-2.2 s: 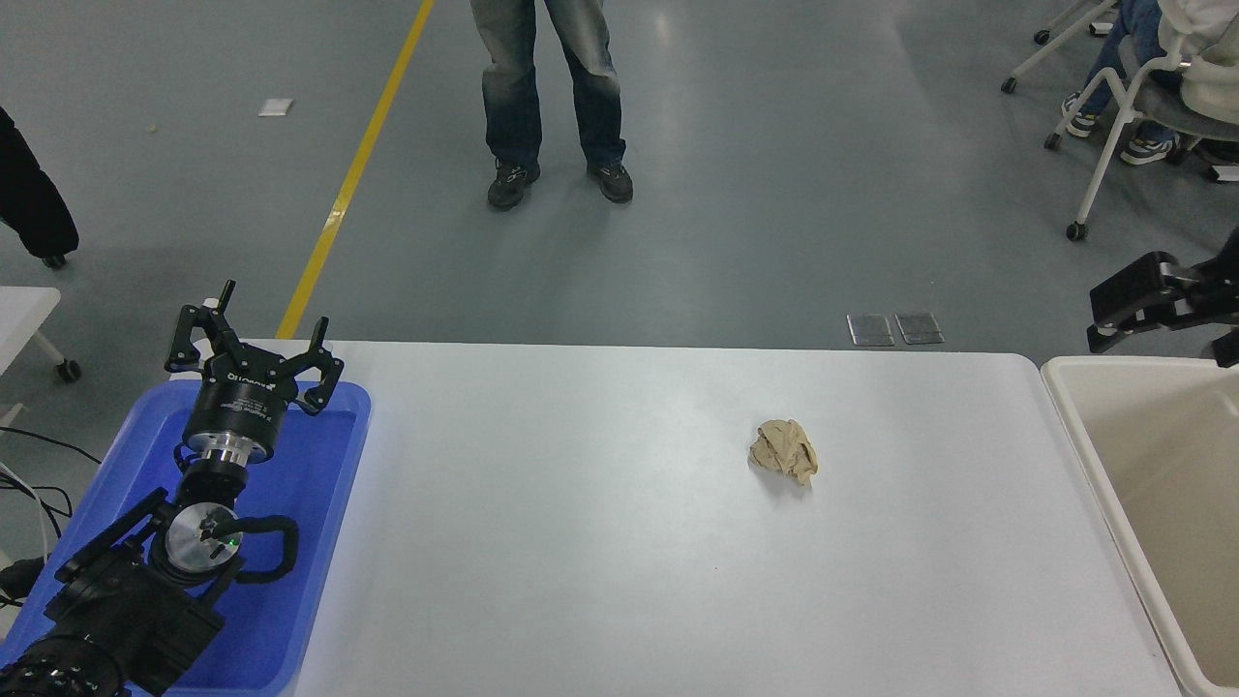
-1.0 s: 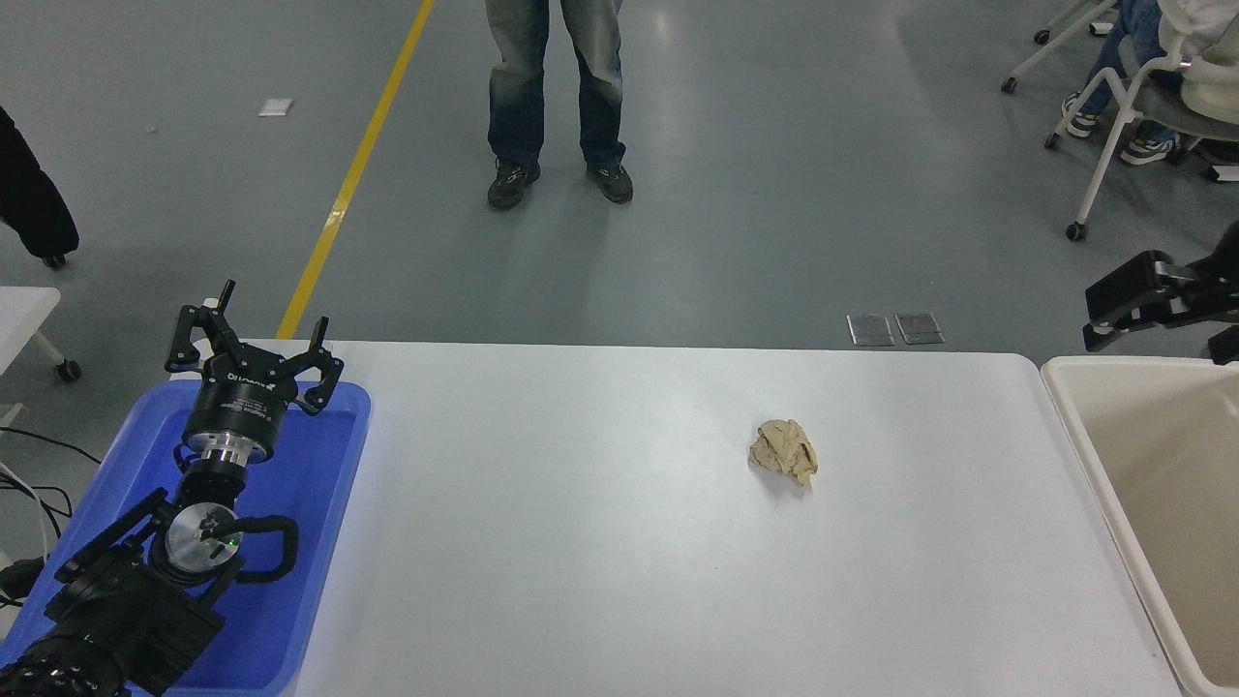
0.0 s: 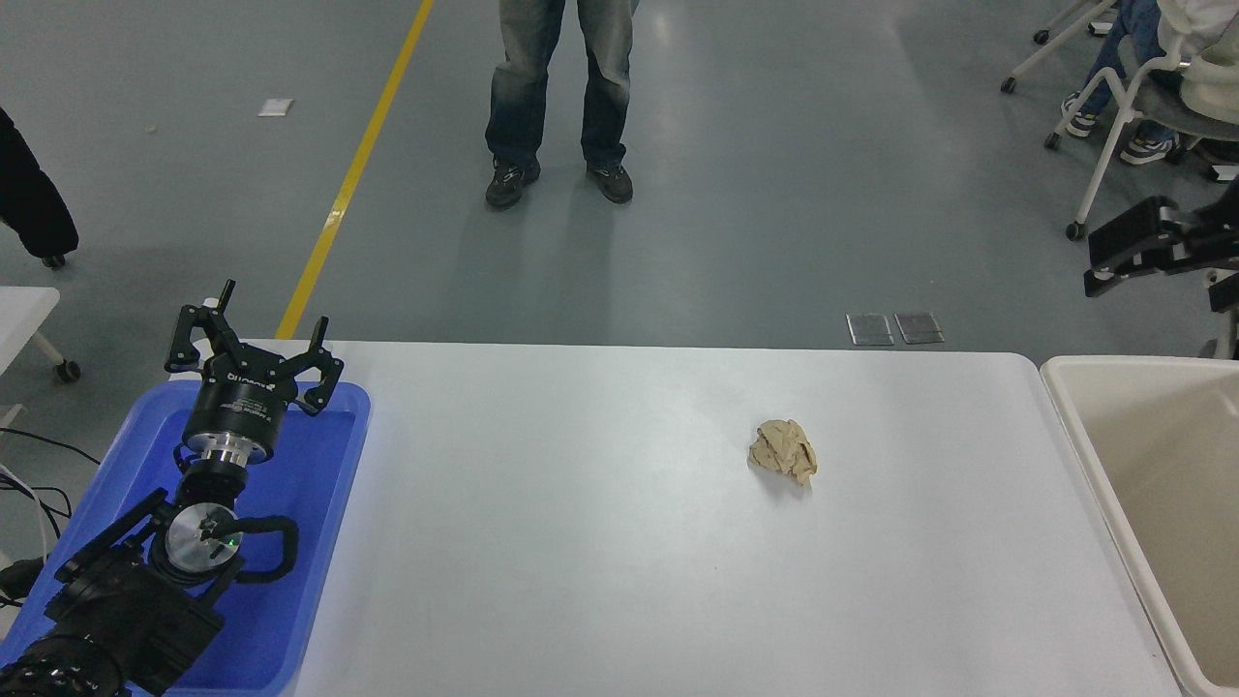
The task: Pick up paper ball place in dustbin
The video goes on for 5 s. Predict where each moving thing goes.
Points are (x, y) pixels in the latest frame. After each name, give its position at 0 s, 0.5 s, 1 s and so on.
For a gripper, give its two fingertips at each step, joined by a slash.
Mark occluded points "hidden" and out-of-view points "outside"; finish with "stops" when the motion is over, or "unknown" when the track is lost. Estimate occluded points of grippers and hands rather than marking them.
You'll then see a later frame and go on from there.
crumpled brown paper ball: (784, 451) (784, 451) (784, 451) (784, 451) (784, 451) (784, 451) (784, 450) (782, 444) (797, 409) (871, 313) (937, 222)
robot's right gripper: (1092, 287)/(1209, 302) (977, 259)/(1079, 261) (834, 246)/(919, 242) (773, 300)/(846, 302) (767, 374)/(836, 379) (758, 412)/(826, 419) (772, 430)/(804, 433) (786, 436)/(786, 436) (793, 406)/(793, 406) (878, 301)/(878, 301) (945, 199)/(945, 199)

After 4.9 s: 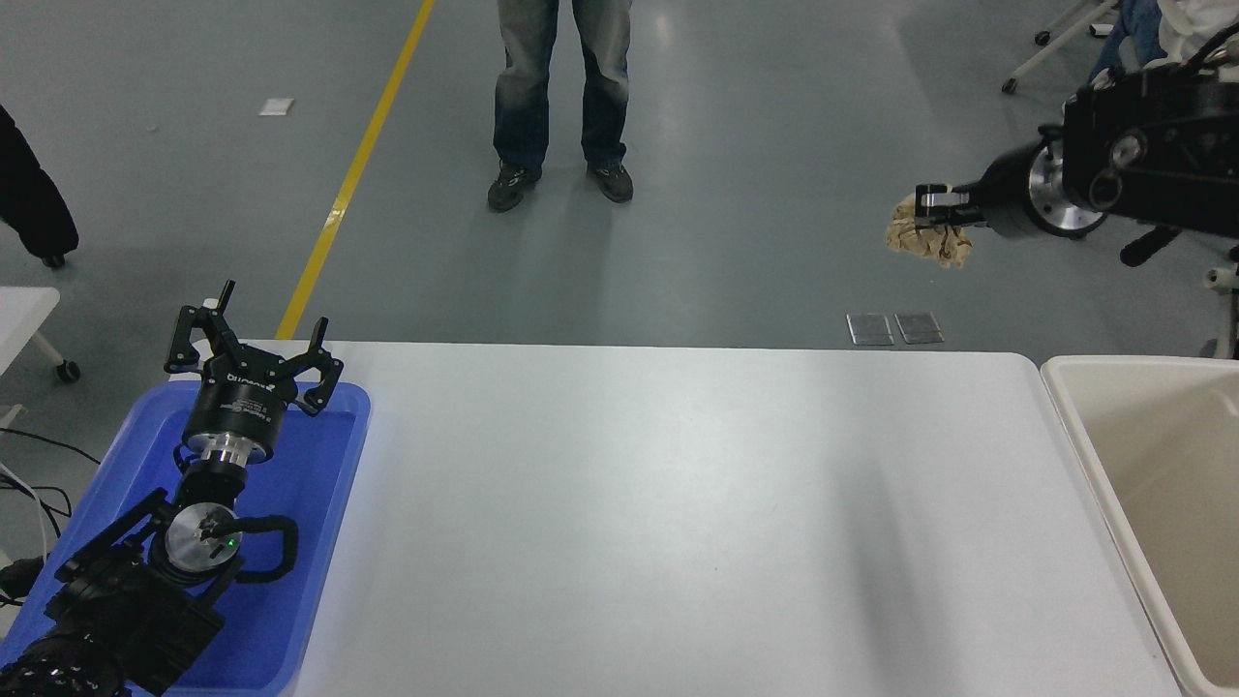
crumpled brown paper ball: (929, 230) (997, 215) (1100, 232) hidden hidden hidden hidden hidden hidden hidden hidden
robot's right gripper: (935, 212)/(935, 212) (965, 183)/(965, 183) (1112, 206)/(1112, 206) outside outside outside outside (1204, 472)/outside (1120, 312)/(1174, 372) (1044, 192)/(1025, 269) (1090, 145)/(1026, 216)

